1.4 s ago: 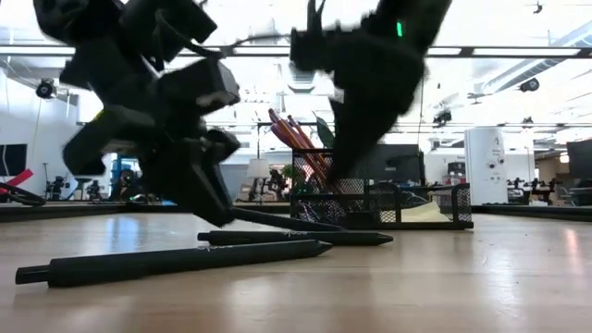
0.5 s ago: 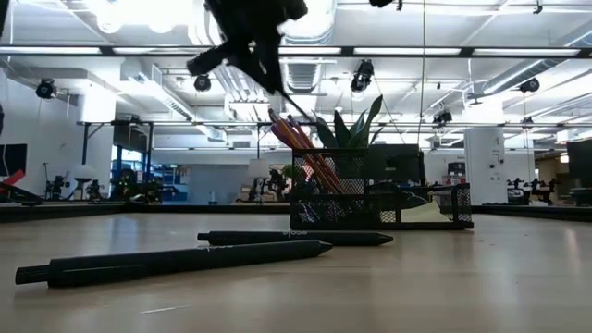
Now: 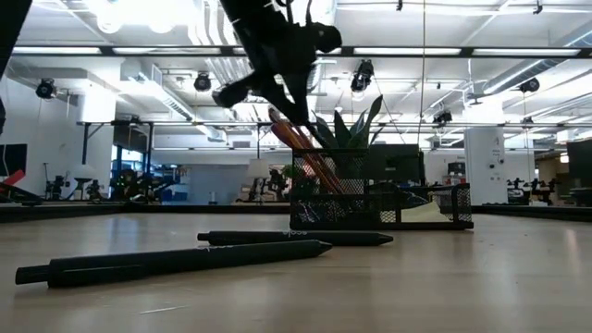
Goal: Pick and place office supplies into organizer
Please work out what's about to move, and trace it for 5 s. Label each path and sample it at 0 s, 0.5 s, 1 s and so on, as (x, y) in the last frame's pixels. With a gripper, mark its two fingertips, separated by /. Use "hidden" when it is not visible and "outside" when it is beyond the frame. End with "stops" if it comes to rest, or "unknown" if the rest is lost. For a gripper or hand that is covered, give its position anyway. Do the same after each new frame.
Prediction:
black pen: (324, 147) (325, 156) (327, 164) (328, 173) stops
robot's left gripper: (303, 118)/(298, 122) (287, 91)/(270, 108) (220, 113)/(205, 99) (203, 156)/(190, 150) (207, 183)/(195, 180) (211, 179)/(200, 176) (213, 180)/(202, 176) (211, 183)/(199, 180) (208, 186)/(196, 183) stops
robot's right gripper: outside outside (407, 109)/(407, 111) (376, 171)/(375, 171) (374, 206)/(374, 206) (376, 224)/(375, 225) (371, 230)/(371, 229) (359, 220)/(359, 220) (342, 221)/(340, 220) (356, 218)/(353, 217) (357, 220)/(349, 218)

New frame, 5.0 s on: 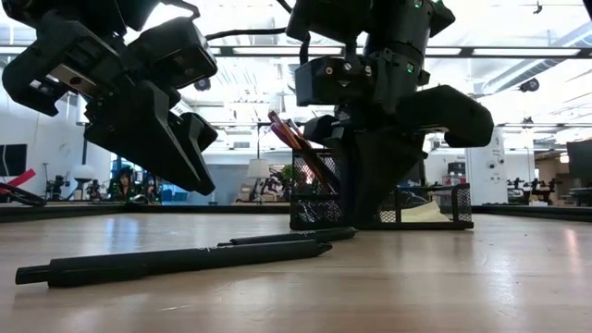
black pen: (289, 240) (284, 237) (280, 234) (276, 232) (273, 232) (271, 231) (269, 231) (269, 231) (272, 199) (272, 92) (285, 80)
robot's left gripper: (208, 188)/(197, 185) (208, 188)/(197, 185) (208, 189)/(196, 186) (199, 199)/(187, 197) (199, 207)/(189, 207) (204, 217)/(190, 218) (207, 243)/(190, 248) (204, 245)/(200, 246) (205, 207)/(201, 208) (222, 87)/(219, 88) (256, 75)/(252, 78)
robot's right gripper: (357, 220)/(349, 218) (346, 218)/(335, 215) (353, 239)/(348, 237) (352, 241)/(351, 241) (345, 242)/(344, 241) (341, 241)/(340, 241) (340, 241)/(339, 241) (338, 241)/(337, 240) (318, 197)/(318, 197) (349, 60)/(356, 62) outside

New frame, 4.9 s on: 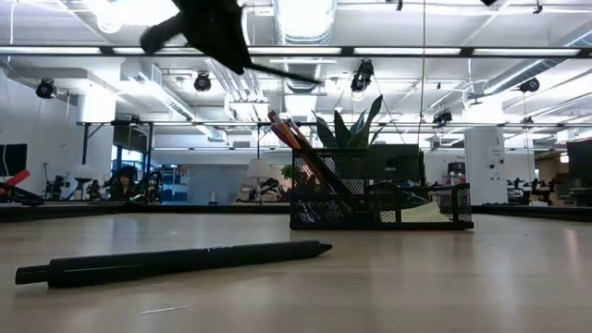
black pen: (328, 173) (336, 173) (343, 174) (349, 174) stops
black pen: (280, 73) (304, 108) (327, 143) (346, 171) stops
black mesh desk organizer: (381, 191) (389, 191) (397, 191) (403, 191) stops
robot's left gripper: (249, 67)/(246, 70) (282, 97)/(278, 100) (299, 118)/(294, 121) (310, 83)/(295, 97) (250, 39)/(246, 44) (150, 97)/(143, 86) (125, 132)/(113, 103) (89, 139)/(67, 104) (93, 160)/(70, 132) stops
robot's right gripper: outside outside outside outside outside (421, 88)/(417, 86) (341, 151)/(333, 152) (457, 166)/(445, 170) outside outside outside

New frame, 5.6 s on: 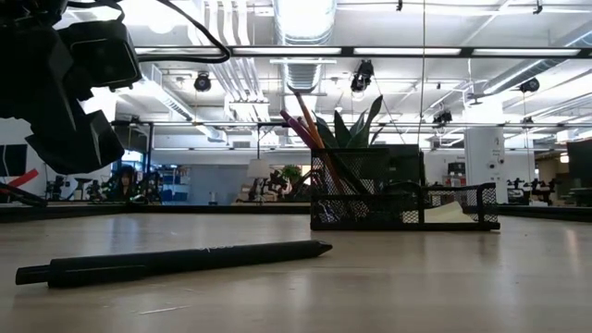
small purple eraser: hidden hidden (405, 146) (398, 118) (404, 114) (369, 153) (356, 180) (348, 189) (351, 206) (353, 216) (353, 216)
robot's left gripper: (91, 159)/(68, 130) (91, 160)/(69, 131) (92, 159)/(70, 129) (97, 159)/(76, 131) (103, 152)/(90, 125) (131, 134)/(124, 108) (159, 132)/(159, 112) (161, 130)/(160, 110) (161, 133)/(161, 113) (160, 144)/(159, 125) (141, 147)/(134, 122)
robot's right gripper: outside outside (399, 152)/(401, 151) (392, 109)/(392, 107) (425, 109)/(425, 109) (386, 154)/(386, 153) (368, 180)/(367, 178) (360, 189)/(358, 187) (356, 189)/(352, 184) (379, 156)/(361, 158) (351, 187)/(328, 184)

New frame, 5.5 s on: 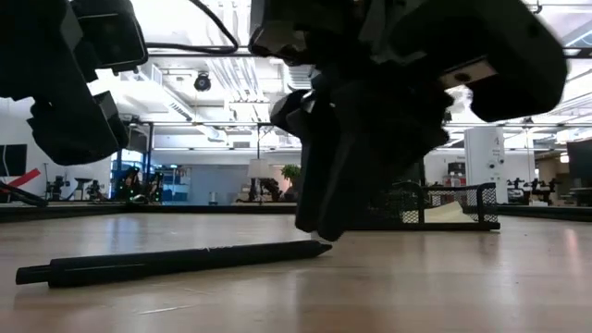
black pen: (174, 262) (183, 250) (212, 221) (214, 219) (217, 219) (220, 219) (220, 219) (220, 220) (221, 221) (224, 224) (222, 195)
robot's left gripper: (107, 140)/(86, 104) (103, 118)/(79, 75) (104, 121)/(79, 80) (96, 131)/(67, 96) (106, 79)/(69, 40) (86, 141)/(42, 115) (122, 176)/(84, 163) (142, 210)/(105, 212) (158, 202)/(128, 204) (154, 207)/(142, 209) (146, 191)/(140, 191)
robot's right gripper: (322, 233)/(304, 228) (324, 241)/(317, 238) (338, 257)/(336, 257) (335, 257)/(334, 257) (335, 259)/(335, 258) (329, 257)/(329, 257) (328, 257)/(327, 256) (325, 256)/(325, 256) (323, 256)/(323, 255) (316, 254)/(315, 253) (330, 198)/(330, 198)

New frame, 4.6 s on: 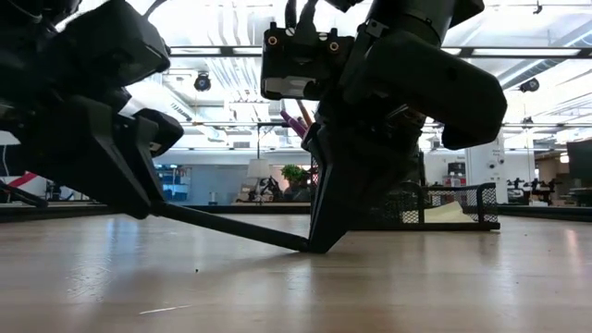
black pen: hidden (349, 174) (349, 174) (349, 174) (352, 174) (363, 174) (376, 174) stops
black pen: hidden (346, 171) (346, 171) (346, 171) (349, 171) (360, 171) (373, 171) stops
black pen: (225, 225) (224, 178) (257, 81) (305, 88) (327, 135) (347, 148) (367, 166) stops
black mesh desk organizer: (403, 191) (403, 191) (403, 191) (403, 191) (407, 191) (418, 192) (433, 192) stops
small purple eraser: (353, 216) (353, 216) (353, 216) (353, 216) (357, 216) (369, 216) (384, 216) stops
robot's left gripper: (154, 209)/(144, 210) (148, 178)/(141, 178) (218, 56)/(215, 56) (274, 71)/(271, 73) (299, 107)/(295, 110) (318, 113)/(314, 116) (330, 99)/(317, 111) (302, 59)/(295, 60) (237, 32)/(229, 17) (183, 12)/outside (169, 7)/outside
robot's right gripper: (316, 254)/(315, 253) (339, 182)/(340, 182) (438, 146)/(438, 146) (447, 149)/(448, 149) (456, 162)/(457, 162) (464, 173)/(465, 173) (463, 175)/(463, 175) (441, 175)/(442, 175) (361, 71)/(362, 71) (417, 1)/(417, 2) (435, 11)/(435, 12)

